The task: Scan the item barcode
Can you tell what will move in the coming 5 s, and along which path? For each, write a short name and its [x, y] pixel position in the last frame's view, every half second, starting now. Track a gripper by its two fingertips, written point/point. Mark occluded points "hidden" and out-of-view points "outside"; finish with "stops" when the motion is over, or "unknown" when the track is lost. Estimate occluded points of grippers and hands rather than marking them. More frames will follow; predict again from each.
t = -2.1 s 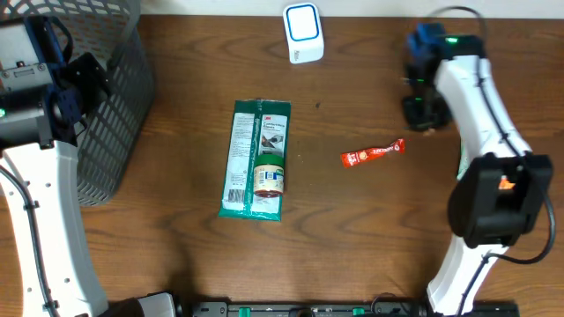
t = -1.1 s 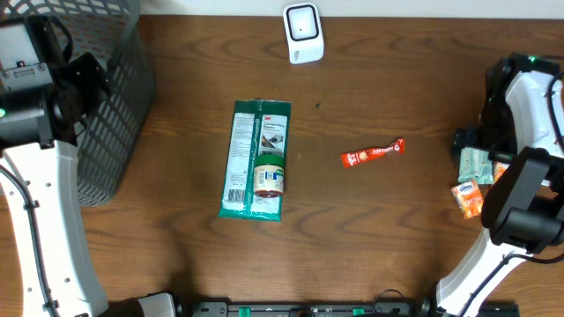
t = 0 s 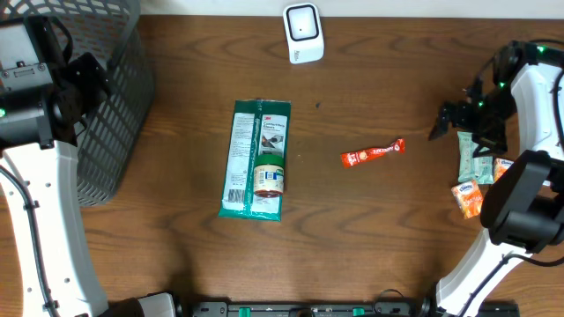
robot's right gripper: [430, 138]/[470, 155] [408, 136]/[447, 148] [394, 137]/[433, 146] [384, 139]/[423, 145] [375, 156]/[413, 160] [370, 178]/[398, 180] [354, 184]/[377, 185] [348, 181]/[378, 183] [367, 167]/[375, 167] [373, 183]/[389, 184] [352, 189]/[363, 192]

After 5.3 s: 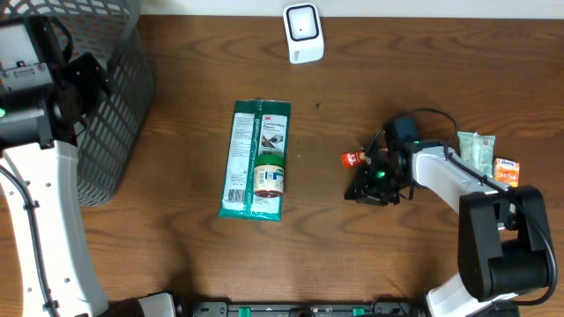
robot's right gripper: [347, 197]/[355, 200] [349, 189]/[358, 191] [361, 185]/[373, 187] [367, 185]/[380, 186] [354, 192]/[368, 193] [323, 205]/[333, 204] [344, 182]/[360, 181] [361, 192]/[379, 191] [363, 204]/[380, 204] [360, 204]/[379, 204] [325, 204]/[340, 204]

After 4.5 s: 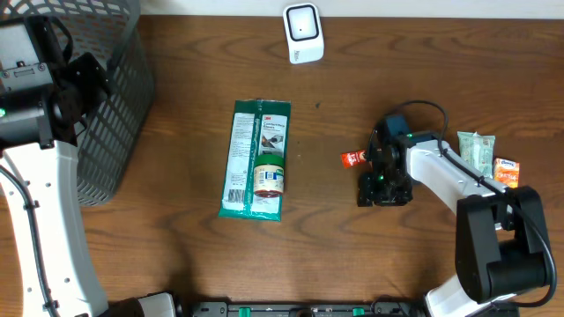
robot's right gripper: [360, 204]/[379, 204] [325, 204]/[340, 204] [329, 207]/[343, 207] [370, 168]/[388, 173] [379, 143]/[396, 151] [378, 138]/[392, 146] [366, 132]/[384, 136] [375, 135]/[398, 139] [359, 160]/[380, 163] [349, 173]/[371, 175] [347, 169]/[370, 171]

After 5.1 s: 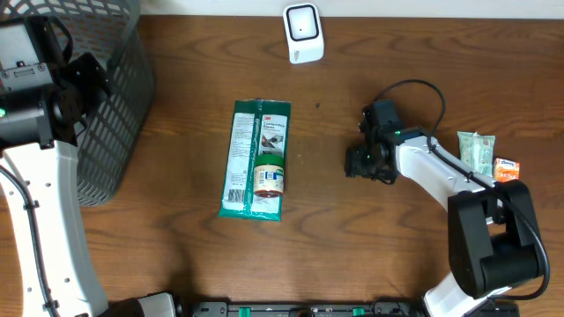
red stick sachet: hidden hidden [369, 145] [369, 145] [371, 145] [371, 145] [352, 152] [328, 174] [336, 178] [344, 183] [344, 183]
robot's right gripper: [347, 167]/[370, 170] [345, 165]/[369, 167] [347, 165]/[371, 168] [358, 153]/[382, 157] [360, 141]/[381, 147] [369, 147]/[369, 147] [345, 151]/[345, 151] [323, 179]/[323, 179] [340, 187]/[340, 187] stops

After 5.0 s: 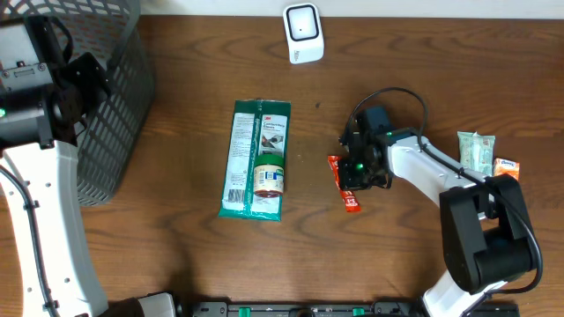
red stick sachet: [344, 183] [339, 183] [336, 184] [335, 184] [331, 186] [333, 176] stops
robot's right gripper: [342, 184]/[342, 184] [337, 184]/[337, 184] [334, 185]/[334, 185] [332, 185]/[332, 185] [330, 188]/[330, 188] [326, 173]/[337, 172] [325, 170]/[340, 167] [327, 170]/[339, 167] [327, 170]/[339, 167] [330, 177]/[345, 174] [326, 173]/[353, 168]

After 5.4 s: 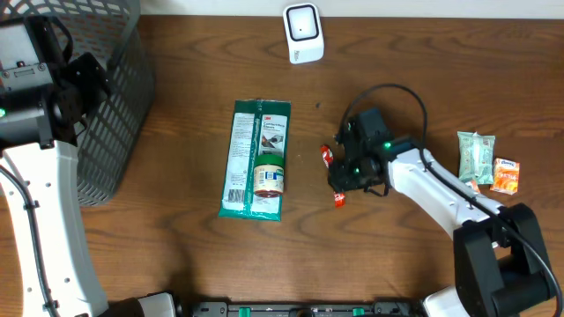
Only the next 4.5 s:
red stick sachet: [333, 176] [335, 175] [335, 175] hidden [335, 175] [332, 176] hidden [370, 158] [361, 161] [359, 161]
robot's right gripper: [330, 183]/[353, 178] [340, 184]/[361, 180] [328, 172]/[343, 166] [332, 169]/[340, 165] [343, 166]/[350, 165] [336, 179]/[336, 179] [385, 150]/[385, 150] [379, 158]/[379, 158] [343, 169]/[350, 165] [335, 148]/[345, 146]

